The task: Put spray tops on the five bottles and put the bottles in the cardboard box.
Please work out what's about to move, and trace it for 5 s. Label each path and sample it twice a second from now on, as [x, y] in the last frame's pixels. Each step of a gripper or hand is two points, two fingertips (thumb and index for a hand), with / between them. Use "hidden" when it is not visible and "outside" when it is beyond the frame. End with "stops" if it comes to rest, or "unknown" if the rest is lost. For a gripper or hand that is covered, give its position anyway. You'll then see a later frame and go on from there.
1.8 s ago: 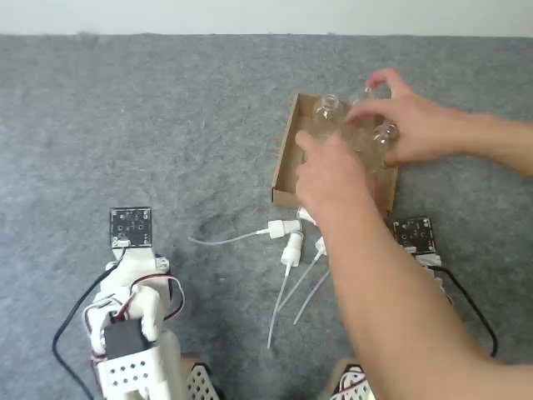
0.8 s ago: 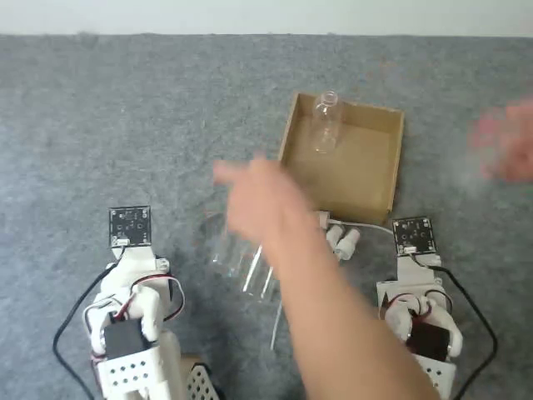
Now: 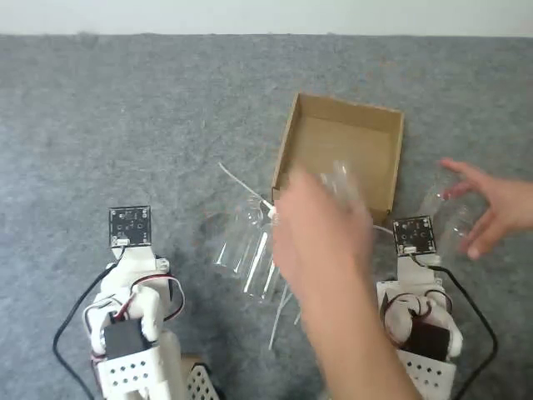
clear plastic bottle: [341, 198] [370, 264] stops
clear plastic bottle: [428, 210] [417, 203] stops
hand on the left: [363, 210]/[299, 171] [385, 254]/[315, 198] outside outside outside outside outside outside outside outside outside
hand on the right: [472, 254]/[442, 162] [521, 232]/[505, 167] outside outside outside outside outside outside outside outside outside

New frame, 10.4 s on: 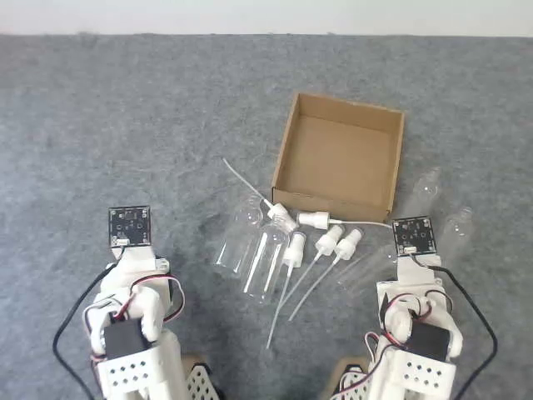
clear plastic bottle: [371, 265] [371, 265] [371, 265] [374, 269] [378, 273] stops
clear plastic bottle: [450, 243] [450, 243] [450, 243] [450, 243] [450, 243] [450, 243] [450, 243] [455, 243] [466, 250] [476, 258] [477, 259]
left gripper: [143, 268]/[150, 268] [143, 268]/[150, 268] [143, 268]/[150, 268] [145, 267]/[152, 267] [146, 267]/[152, 267] [146, 267]/[152, 267] [146, 267]/[152, 267] [146, 267]/[152, 267] [143, 242]/[150, 242] [156, 209]/[164, 210] [236, 211]/[245, 220]
right gripper: [399, 279]/[406, 278] [399, 279]/[406, 278] [399, 279]/[406, 278] [399, 260]/[407, 259] [413, 240]/[427, 240] [440, 233]/[462, 236] [445, 235]/[477, 239] [444, 244]/[481, 245] [454, 256]/[487, 254] [465, 267]/[494, 262] [465, 267]/[494, 262]

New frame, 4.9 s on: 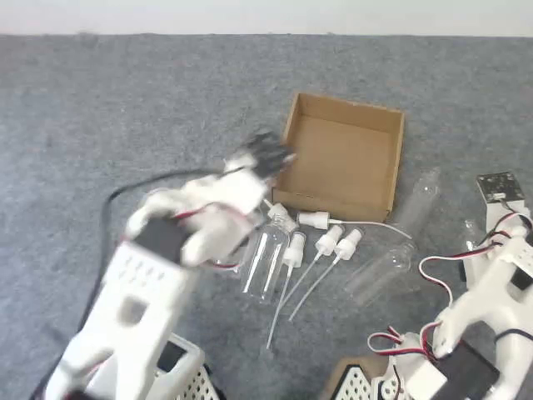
clear plastic bottle: [238, 237] [238, 237] [233, 236] [228, 235] [215, 232] [204, 229] stops
clear plastic bottle: [266, 259] [266, 259] [261, 257] [256, 254] [258, 251] [264, 249] stops
left gripper: [223, 206]/[230, 212] [288, 233]/[305, 251] [277, 230]/[296, 248] [266, 227]/[288, 244] [265, 229]/[289, 246] [274, 236]/[298, 252] [281, 241]/[300, 253] [285, 243]/[299, 252] [247, 217]/[260, 225] [181, 175]/[195, 180] [137, 173]/[151, 177]

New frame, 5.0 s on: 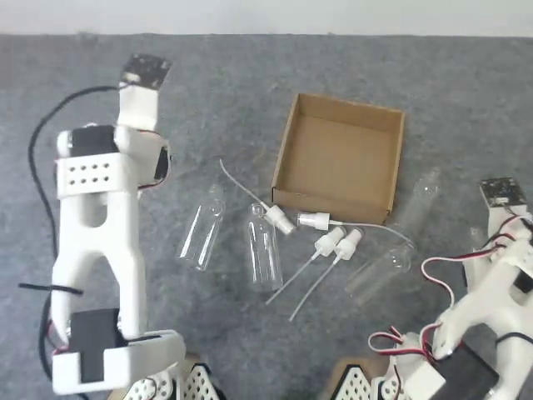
left gripper: [137, 173]/[151, 177] [157, 202]/[171, 207] [161, 208]/[175, 212] [154, 200]/[168, 204] [143, 196]/[157, 199] [129, 199]/[143, 202] [134, 208]/[148, 211] [136, 211]/[150, 214] [136, 211]/[150, 214] [136, 211]/[150, 214] [151, 216]/[165, 220]
right gripper: [467, 271]/[496, 266] [472, 272]/[501, 265] [473, 272]/[501, 264] [474, 271]/[502, 263] [480, 266]/[508, 257] [489, 256]/[517, 247] [478, 260]/[506, 252] [477, 263]/[506, 256] [480, 261]/[509, 256] [480, 244]/[509, 242] [474, 235]/[504, 235]

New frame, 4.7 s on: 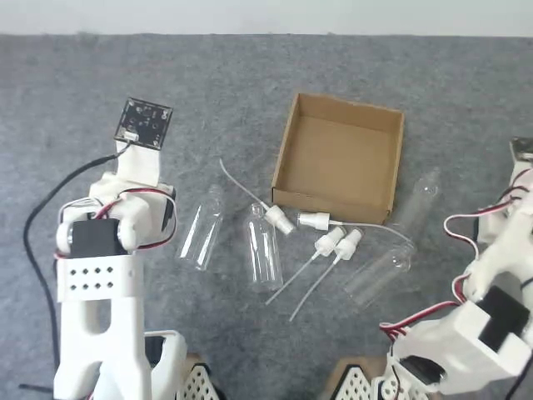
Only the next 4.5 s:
left gripper: [136, 211]/[150, 214] [161, 220]/[175, 223] [172, 226]/[186, 229] [172, 225]/[187, 228] [172, 222]/[187, 225] [172, 223]/[187, 226] [172, 223]/[187, 227] [173, 225]/[187, 228] [173, 228]/[187, 232] [174, 230]/[188, 233]
right gripper: [480, 237]/[509, 237] [471, 234]/[501, 234] [456, 241]/[486, 238] [459, 238]/[490, 236] [476, 225]/[507, 225] [477, 275]/[502, 262] [477, 302]/[500, 284] [476, 280]/[503, 271] [468, 239]/[497, 240] [461, 229]/[489, 231]

